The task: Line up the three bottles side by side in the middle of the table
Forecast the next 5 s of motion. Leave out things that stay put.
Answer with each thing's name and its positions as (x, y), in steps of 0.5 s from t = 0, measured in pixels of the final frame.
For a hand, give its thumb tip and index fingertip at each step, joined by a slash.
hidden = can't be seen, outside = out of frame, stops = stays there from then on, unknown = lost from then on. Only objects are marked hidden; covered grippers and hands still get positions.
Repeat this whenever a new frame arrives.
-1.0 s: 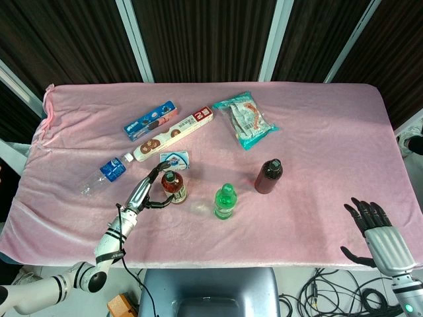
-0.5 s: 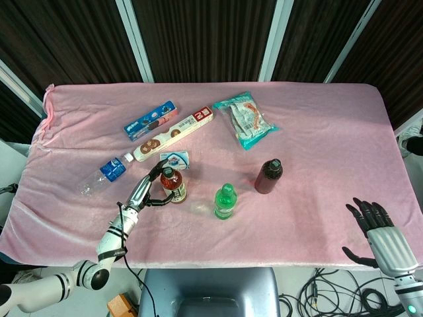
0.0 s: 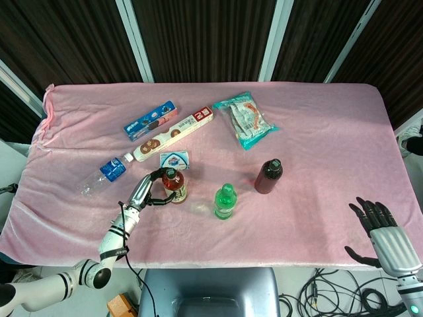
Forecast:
amber tea bottle with label: (174, 186) (176, 188) (194, 198) (195, 203) (194, 205) stops
left robot hand: (176, 192)/(172, 169) (177, 197)/(176, 172) (194, 209)/(196, 184) (196, 213)/(198, 189) (196, 214)/(197, 191) (196, 217)/(197, 193) (195, 217)/(195, 190) (178, 215)/(174, 179) (126, 216)/(120, 180) (57, 224)/(48, 191) (46, 227)/(36, 194)
right robot hand: (345, 246)/(349, 203) (344, 248)/(348, 205) (342, 250)/(344, 207) (343, 250)/(345, 207) (344, 250)/(346, 207) (344, 250)/(347, 206) (344, 250)/(346, 207) (346, 248)/(349, 205) (333, 232)/(339, 190) (296, 197)/(304, 157) (269, 188)/(274, 158)

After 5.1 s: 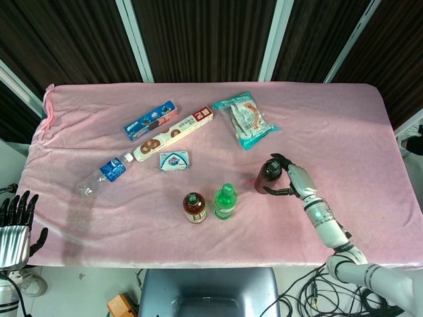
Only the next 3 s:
dark red drink bottle: (268, 176) (266, 184) (259, 200) (254, 204) (250, 201) (247, 197) (249, 197)
right robot hand: (264, 188)/(268, 160) (260, 190)/(267, 168) (254, 207)/(257, 185) (250, 210)/(252, 189) (251, 211)/(254, 182) (265, 214)/(270, 169) (281, 215)/(289, 166)

